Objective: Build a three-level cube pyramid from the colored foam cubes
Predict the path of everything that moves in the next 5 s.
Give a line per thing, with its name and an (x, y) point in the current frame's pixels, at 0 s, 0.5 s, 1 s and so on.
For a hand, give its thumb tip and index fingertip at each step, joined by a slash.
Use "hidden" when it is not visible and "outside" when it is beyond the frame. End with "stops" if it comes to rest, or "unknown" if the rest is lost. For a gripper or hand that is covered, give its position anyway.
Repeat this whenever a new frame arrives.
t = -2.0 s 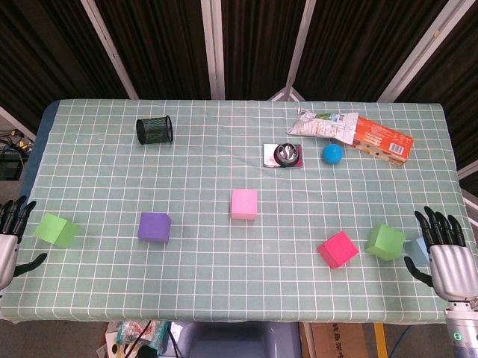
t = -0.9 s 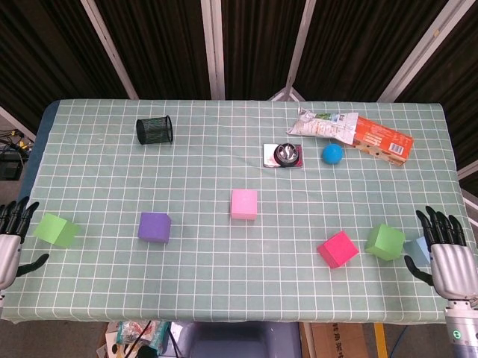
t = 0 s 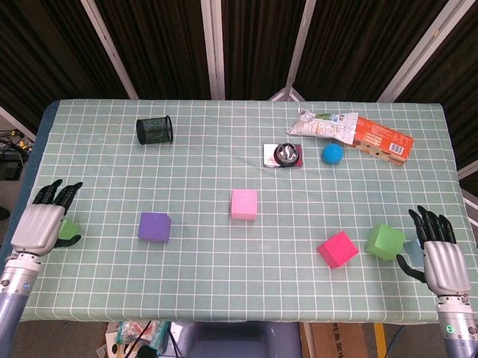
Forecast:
purple foam cube: (155, 227) (155, 227) (155, 227) (155, 227) (155, 227) (155, 227) (161, 225) (180, 198) (203, 195) (213, 200) (215, 203)
left robot hand: (80, 236)/(82, 183) (119, 230)/(128, 180) (139, 236)/(152, 187) (147, 239)/(161, 191) (146, 242)/(160, 194) (151, 239)/(165, 195) (157, 236)/(170, 192) (176, 209)/(190, 163) (201, 204)/(215, 161) (211, 210)/(226, 168) (214, 212)/(229, 171)
right robot hand: (398, 255)/(409, 210) (402, 255)/(415, 210) (400, 255)/(414, 210) (400, 255)/(414, 210) (400, 255)/(414, 210) (401, 255)/(415, 210) (404, 255)/(420, 210) (403, 255)/(420, 211) stops

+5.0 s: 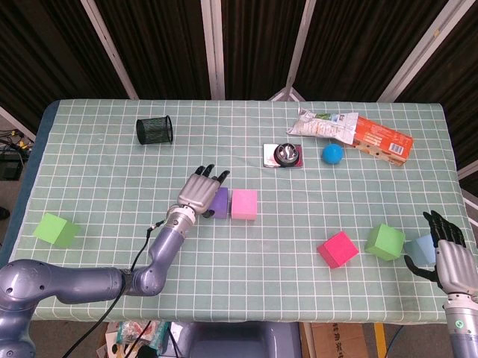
left robot hand: (214, 212)/(229, 171) (216, 213)/(233, 173) (217, 214)/(234, 174) (219, 214)/(234, 173) (220, 215)/(235, 174) (221, 216)/(236, 175) (219, 219)/(235, 177) (216, 220)/(233, 177) (200, 216)/(216, 171) (194, 210)/(209, 166) (207, 211)/(223, 170)

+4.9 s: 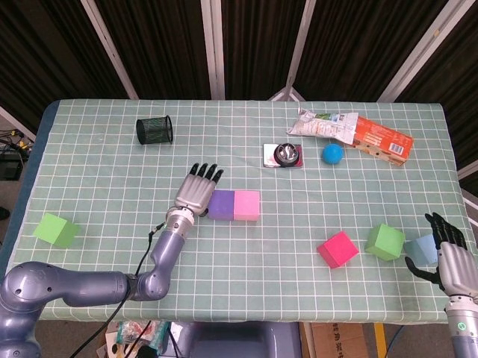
red foam cube: (338, 250) (338, 250) (338, 250) (338, 250) (338, 250) (338, 250) (338, 250) (337, 249) (333, 247) (329, 245) (327, 243)
left robot hand: (207, 210)/(223, 170) (206, 211)/(222, 171) (196, 211)/(213, 171) (149, 219)/(153, 169) (124, 227)/(122, 172) (119, 228)/(115, 171) (116, 225)/(111, 168) stops
right robot hand: (406, 257)/(426, 214) (408, 257)/(428, 214) (409, 258)/(429, 216) (407, 260)/(423, 217) (393, 272)/(397, 226) (380, 272)/(377, 228) (366, 272)/(360, 227) (349, 268)/(342, 223) (332, 261)/(325, 218) (323, 260)/(318, 216) (322, 257)/(319, 212)

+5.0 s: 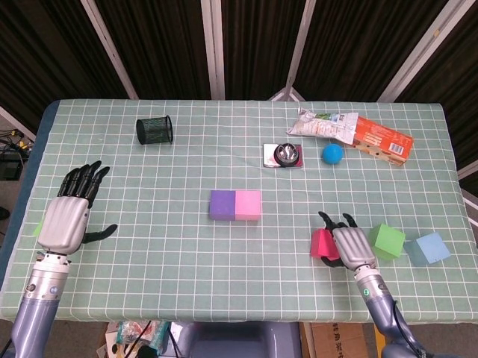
red foam cube: (327, 243) (319, 226) (304, 211) (292, 207) (286, 207) (279, 207) (276, 207) stops
left robot hand: (116, 225)/(109, 167) (114, 222)/(105, 164) (110, 218)/(99, 160) (108, 217)/(96, 158) (106, 216)/(93, 157) (106, 215)/(92, 156) (103, 214)/(88, 155) (101, 212)/(86, 154) (100, 211)/(84, 152) stops
right robot hand: (322, 257)/(319, 212) (314, 239)/(308, 195) (301, 224)/(290, 182) (289, 219)/(277, 177) (283, 218)/(271, 178) (277, 219)/(263, 178) (273, 218)/(259, 178) stops

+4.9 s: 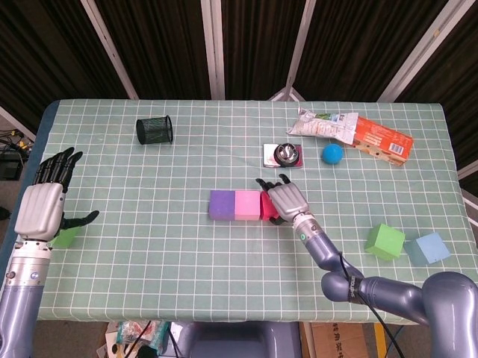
left robot hand: (99, 211)/(82, 152) (98, 212)/(81, 152) (102, 215)/(86, 155) (105, 217)/(92, 158) stops
right robot hand: (270, 219)/(256, 179) (270, 218)/(256, 177) (290, 221)/(279, 179) (303, 232)/(293, 190) (313, 242)/(303, 200) (305, 246)/(295, 204) (300, 247)/(289, 205) (298, 248)/(287, 206) (299, 248)/(288, 206) (298, 248)/(287, 207) (295, 250)/(284, 209)

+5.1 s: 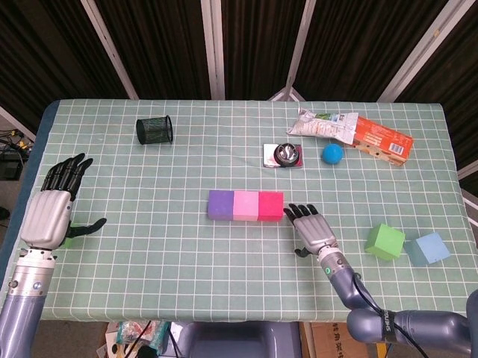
green foam cube: (385, 242) (385, 242) (385, 242) (385, 242) (385, 242) (385, 242) (379, 243) (357, 237) (331, 233) (327, 234) (328, 235)
right robot hand: (295, 250)/(284, 209) (298, 249)/(286, 208) (313, 245)/(304, 203) (342, 243)/(340, 198) (366, 252)/(367, 208) (380, 257)/(384, 213) (375, 255)/(378, 211) (356, 250)/(351, 205) (333, 247)/(319, 204) (328, 247)/(313, 206) (330, 250)/(319, 207)

